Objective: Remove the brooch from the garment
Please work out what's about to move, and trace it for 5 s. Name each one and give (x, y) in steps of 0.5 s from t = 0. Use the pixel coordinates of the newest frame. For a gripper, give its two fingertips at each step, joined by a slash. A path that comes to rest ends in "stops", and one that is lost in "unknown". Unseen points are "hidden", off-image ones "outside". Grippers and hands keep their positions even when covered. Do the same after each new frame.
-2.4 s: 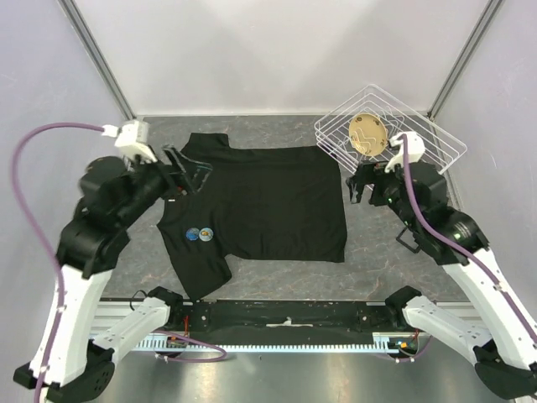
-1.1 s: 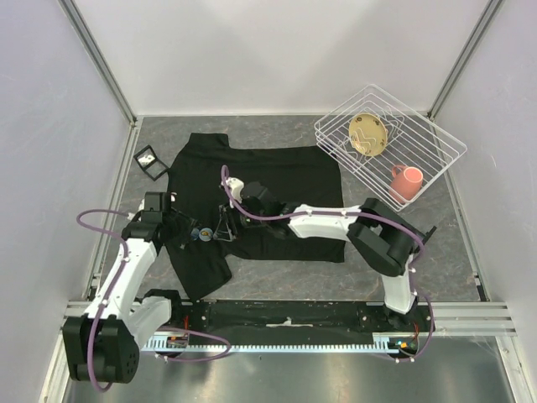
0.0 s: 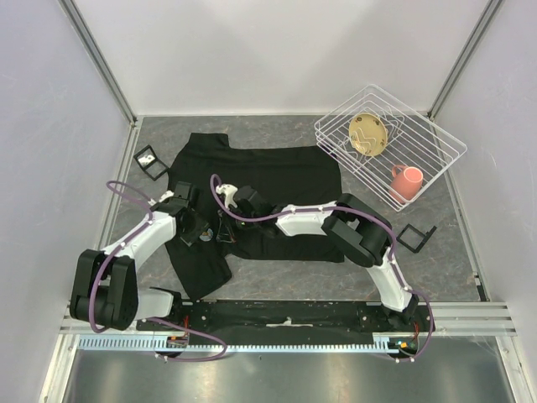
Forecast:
robot's left gripper: (197, 240)/(205, 231) (196, 239)/(208, 226) (199, 236)/(211, 224) (200, 238)/(212, 225) (203, 237)/(208, 231) (205, 232)/(206, 232) (204, 233)/(204, 232) (203, 235)/(203, 235) (202, 235)/(203, 235) (202, 235)/(205, 233) (207, 231)/(213, 226)
robot's right gripper: (218, 238)/(219, 238) (219, 236)/(220, 235) (219, 236)/(220, 236) (220, 237)/(220, 237) (221, 240)/(222, 239) (221, 239)/(222, 239) (218, 239)/(221, 236) (212, 237)/(217, 231) (207, 235)/(211, 231) (206, 234)/(210, 232) (211, 233)/(214, 231)

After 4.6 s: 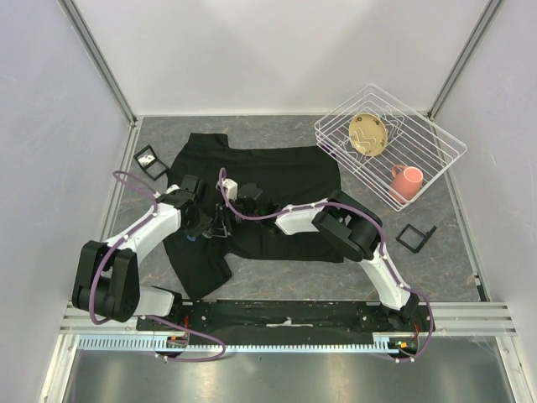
robot's left gripper: (203, 234)/(207, 230) (208, 230)/(216, 223) (218, 227)/(227, 219) (217, 226)/(229, 216) (201, 230)/(210, 218) (208, 229)/(215, 217) (209, 231)/(215, 218) (213, 226)/(218, 211) stops
robot's right gripper: (208, 233)/(211, 231) (213, 233)/(216, 231) (224, 228)/(229, 226) (224, 228)/(232, 225) (214, 222)/(222, 219) (215, 226)/(219, 225) stops

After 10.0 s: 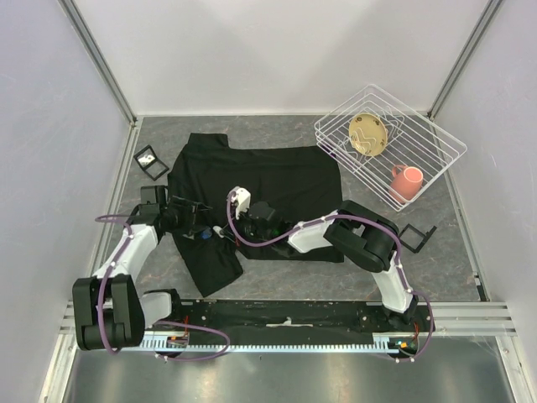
round brooch with colorful picture and white back: (218, 231) (221, 229) (222, 228) (243, 218) (275, 223) (294, 231) (292, 234) (290, 234) (285, 229) stops
round blue brooch: (206, 233) (206, 233) (199, 233) (196, 235) (195, 236) hidden hidden hidden hidden hidden hidden
robot's left gripper: (208, 227)/(210, 208) (198, 238)/(199, 229) (183, 242)/(183, 234) (181, 248)/(181, 233) (222, 217)/(231, 206) (274, 242)/(280, 244) (284, 235)/(286, 237) (286, 232)/(286, 232) (280, 228)/(280, 228) stops
robot's right gripper: (221, 231)/(221, 231) (223, 230)/(223, 230) (223, 229)/(223, 229) (230, 223)/(230, 223) (278, 222)/(278, 222) (299, 230)/(299, 230) (296, 233)/(296, 233) (295, 233)/(295, 233) (294, 231)/(297, 227) (287, 236)/(289, 234) (286, 232)/(287, 231)

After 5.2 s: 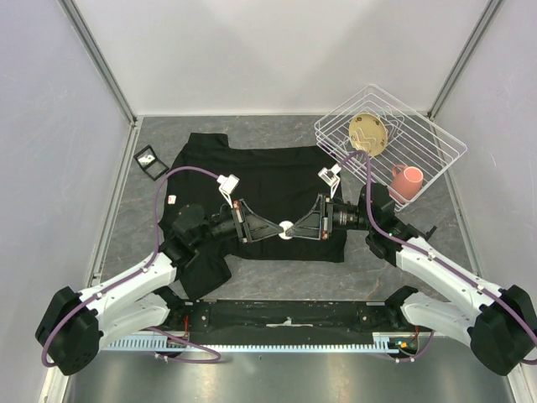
round brooch with colorful picture and white back: (286, 230) (284, 231) (281, 232) (279, 230) (276, 228) (277, 228) (271, 226) (268, 217) stops
robot's left gripper: (282, 229)/(282, 229) (280, 230)/(280, 230) (278, 232)/(278, 232) (275, 229)/(275, 229) (272, 225)/(272, 225) (273, 226)/(273, 226) (266, 225)/(266, 225) (265, 217)/(265, 217) stops
robot's right gripper: (286, 233)/(287, 232) (284, 235)/(284, 234) (282, 236)/(282, 235) (280, 231)/(281, 231) (288, 244)/(295, 235) (290, 237)/(298, 221) (280, 224)/(293, 216) (277, 215)/(287, 222) (277, 207)/(283, 216) (269, 209)/(273, 216) (266, 211)/(268, 215)

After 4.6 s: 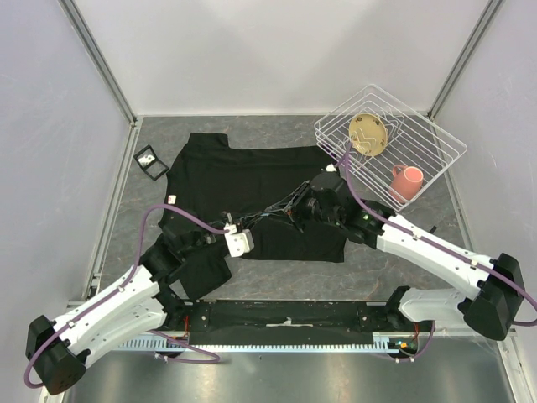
round brooch with colorful picture and white back: (266, 214) (266, 217) (265, 219) (265, 220) (286, 216) hidden hidden hidden hidden hidden hidden
robot's left gripper: (262, 215)/(262, 215) (263, 218)/(263, 218) (264, 219)/(264, 219) (263, 221)/(263, 221) (259, 220)/(262, 229) (259, 214)/(262, 224) (260, 220)/(265, 231) stops
robot's right gripper: (267, 209)/(270, 215) (267, 212)/(270, 217) (269, 213)/(271, 216) (269, 214)/(270, 216) (287, 213)/(288, 214) (385, 214)/(385, 215) (415, 226)/(415, 226) stops

